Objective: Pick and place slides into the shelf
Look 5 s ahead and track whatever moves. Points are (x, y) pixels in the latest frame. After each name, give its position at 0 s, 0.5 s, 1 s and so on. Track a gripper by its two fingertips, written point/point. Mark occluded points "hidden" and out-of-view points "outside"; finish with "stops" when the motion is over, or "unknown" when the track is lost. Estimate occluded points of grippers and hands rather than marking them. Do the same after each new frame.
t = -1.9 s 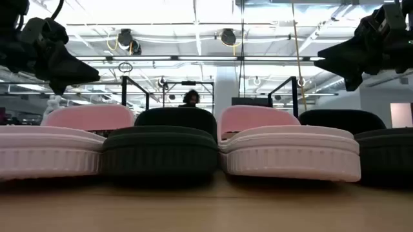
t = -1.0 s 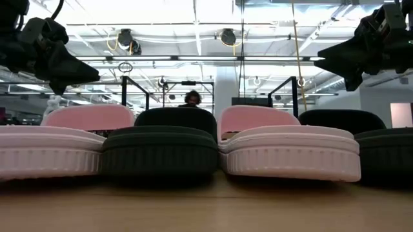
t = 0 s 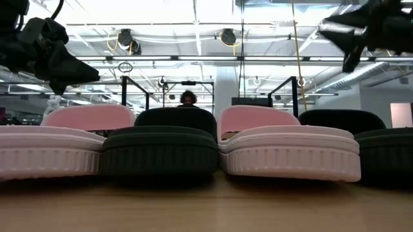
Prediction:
robot's left gripper: (100, 79)/(99, 75) (104, 61)/(103, 56) outside outside outside outside outside outside outside outside outside
robot's right gripper: (322, 18)/(318, 29) outside outside outside outside outside outside outside outside/(374, 4) (397, 75)/(380, 81) (354, 89)/(343, 91)

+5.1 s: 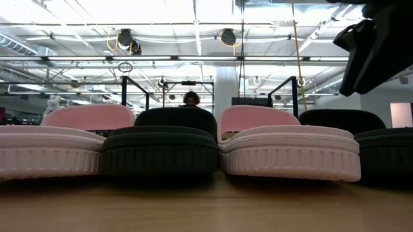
robot's right gripper: (356, 92)/(344, 93) (349, 97)/(339, 97) (353, 114)/(341, 113) (345, 109)/(338, 108) (343, 113)/(337, 112) (348, 99)/(342, 101) (331, 56)/(329, 62) (336, 78)/(330, 95) (327, 93)/(321, 106) (333, 111)/(326, 126) (333, 106)/(326, 124)

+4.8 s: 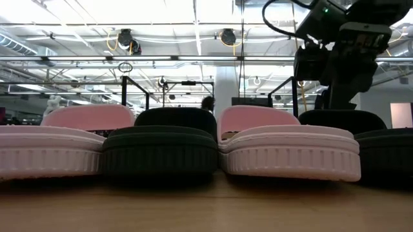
black slide sandal: (374, 147) (374, 147) (375, 148) (378, 149) (380, 150) (383, 147) hidden hidden (234, 0) (232, 1) (242, 0)
robot's right gripper: (331, 109)/(325, 126) (328, 106)/(322, 124) (333, 118)/(326, 137) (339, 114)/(331, 136) (348, 118)/(341, 139) (360, 118)/(360, 119) outside outside outside outside outside

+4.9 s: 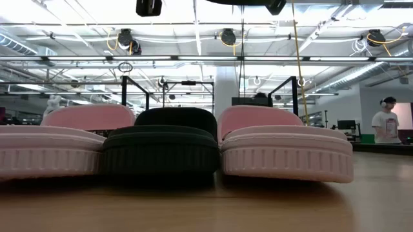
robot's left gripper: outside outside outside outside outside outside outside outside outside outside (214, 0)/outside

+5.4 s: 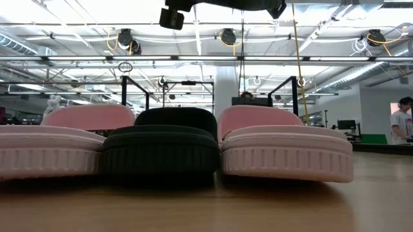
black slide sandal: (231, 0) (229, 0) hidden hidden hidden (223, 17) (233, 43) (243, 62) (253, 70) (246, 83) (241, 92)
robot's left gripper: outside (214, 5)/outside (209, 18)/outside outside outside (190, 20)/(192, 14) (234, 48)/(235, 44) (252, 79)/(253, 75) (261, 74)/(262, 70) (247, 97)/(248, 94) (248, 89)/(250, 86)

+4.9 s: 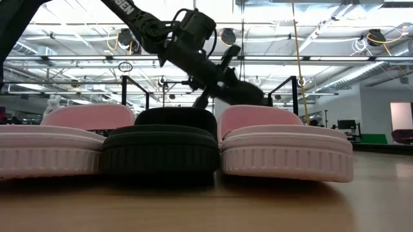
black slide sandal: (240, 94) (243, 85) (244, 81) (244, 81) (243, 79) (247, 62) (249, 53) (245, 57) (244, 55) (244, 59) (247, 60)
robot's left gripper: (245, 97)/(247, 94) (248, 86)/(250, 83) (248, 88)/(250, 85) (248, 88)/(250, 85) (249, 85)/(250, 82) (254, 68)/(255, 65) (256, 60)/(257, 57) (251, 64)/(252, 60) (252, 63)/(252, 60) (251, 66)/(252, 63) (251, 69)/(253, 62)
robot's right gripper: outside outside/(271, 0) (259, 35)/(262, 35) (246, 36)/(246, 42) (248, 48)/(248, 55) (245, 53)/(244, 60) (246, 54)/(245, 62) (245, 54)/(244, 62) (240, 57)/(239, 64) (241, 63)/(241, 64) (245, 64)/(245, 65)

